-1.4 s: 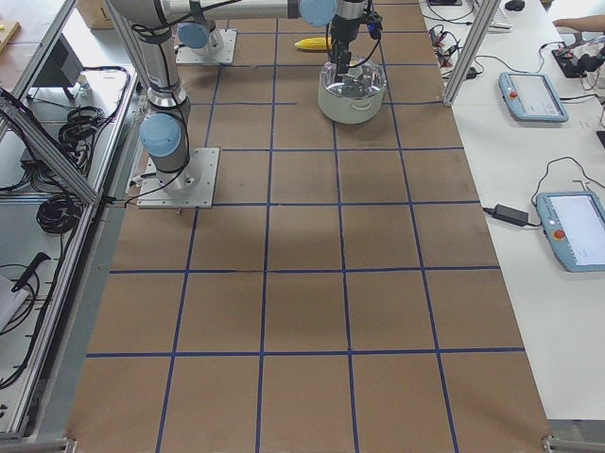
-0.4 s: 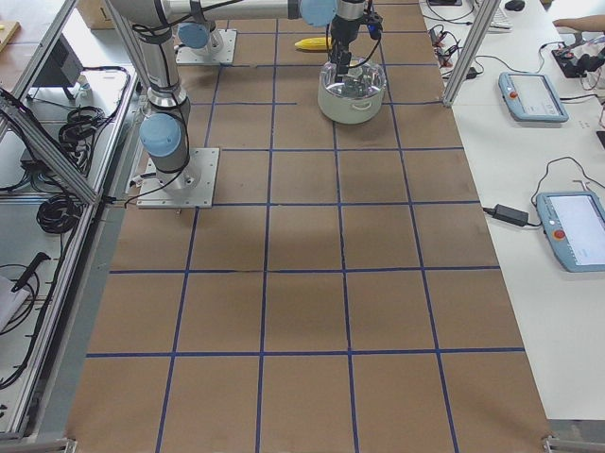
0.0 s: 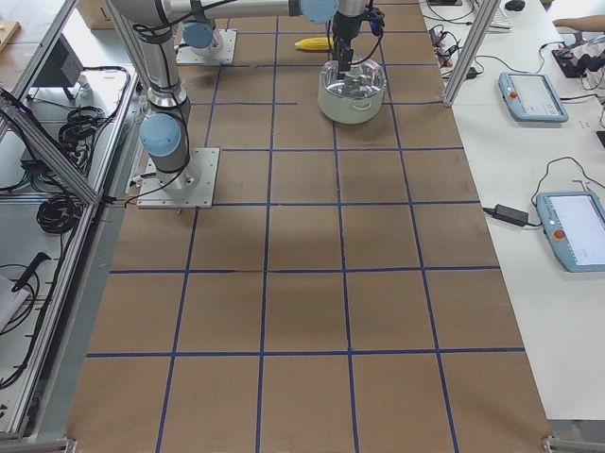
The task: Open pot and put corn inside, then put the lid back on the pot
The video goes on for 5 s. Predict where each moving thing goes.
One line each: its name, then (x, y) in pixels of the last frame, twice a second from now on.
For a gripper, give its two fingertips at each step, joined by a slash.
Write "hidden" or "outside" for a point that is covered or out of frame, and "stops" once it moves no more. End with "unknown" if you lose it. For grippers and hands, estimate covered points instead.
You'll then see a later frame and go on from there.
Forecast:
glass pot lid: (353, 76) (353, 76) (353, 76) (353, 76) (353, 76) (353, 76) (353, 75) (353, 73) (358, 88) (366, 114) (374, 140)
robot's left gripper: outside (326, 1)/(330, 12) (324, 21)/(326, 32) (323, 31)/(322, 43) (321, 32)/(321, 43) (321, 33)/(321, 44) (320, 35)/(320, 46) (323, 38)/(323, 45) (325, 27)/(325, 30) (328, 4)/(328, 8) outside
robot's right gripper: (336, 61)/(340, 79) (337, 59)/(341, 77) (349, 55)/(353, 71) (354, 49)/(357, 64) (350, 56)/(352, 69) (355, 60)/(356, 73) (353, 65)/(354, 76) (354, 64)/(355, 72) (358, 56)/(359, 64) (372, 81)/(373, 90) (378, 128)/(380, 138)

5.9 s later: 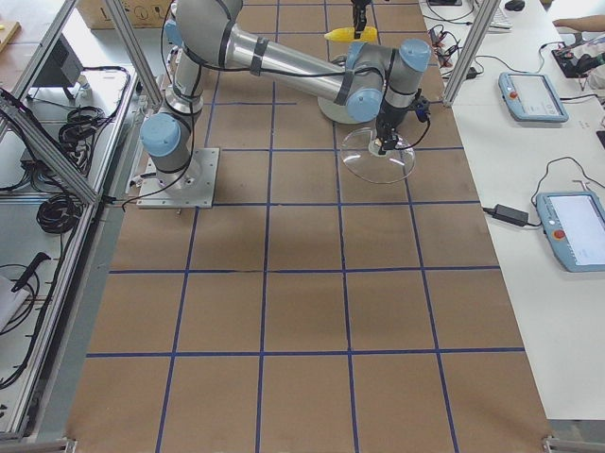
glass pot lid: (378, 155) (378, 156) (378, 156) (379, 153) (379, 147) (376, 127) (364, 81) (360, 76) (355, 72) stops
yellow corn cob: (352, 34) (355, 56) (355, 61) (354, 69) (353, 80) (353, 88) stops
robot's left gripper: (357, 35)/(358, 38) (364, 56)/(365, 60) (362, 63)/(363, 67) (363, 59)/(364, 68) (363, 52)/(366, 67) (360, 23)/(361, 37) outside/(341, 5) outside outside outside outside
robot's right gripper: (379, 143)/(381, 154) (378, 144)/(381, 155) (378, 144)/(381, 155) (379, 143)/(381, 154) (380, 141)/(383, 152) (378, 114)/(381, 125) (364, 69)/(366, 78) (359, 56)/(361, 64) (355, 57)/(356, 65) (353, 60)/(354, 68) (352, 62)/(354, 70)

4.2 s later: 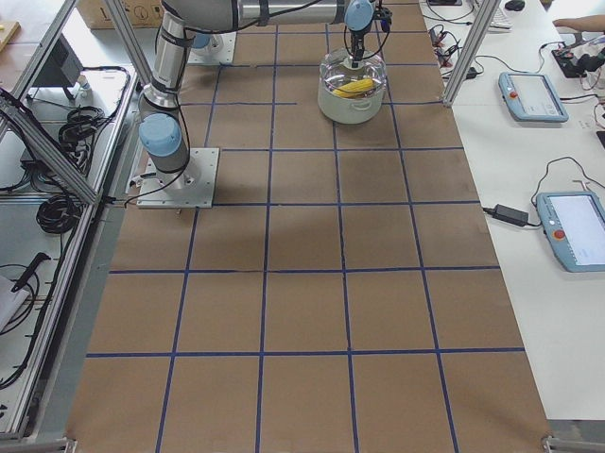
robot's right gripper: (354, 58)/(355, 67) (353, 61)/(354, 69) (352, 63)/(353, 71) (352, 63)/(353, 72) (353, 64)/(354, 72) (353, 64)/(354, 72) (353, 64)/(354, 73) (355, 64)/(356, 73) (358, 57)/(360, 71) (356, 62)/(361, 80) (326, 66)/(331, 86)

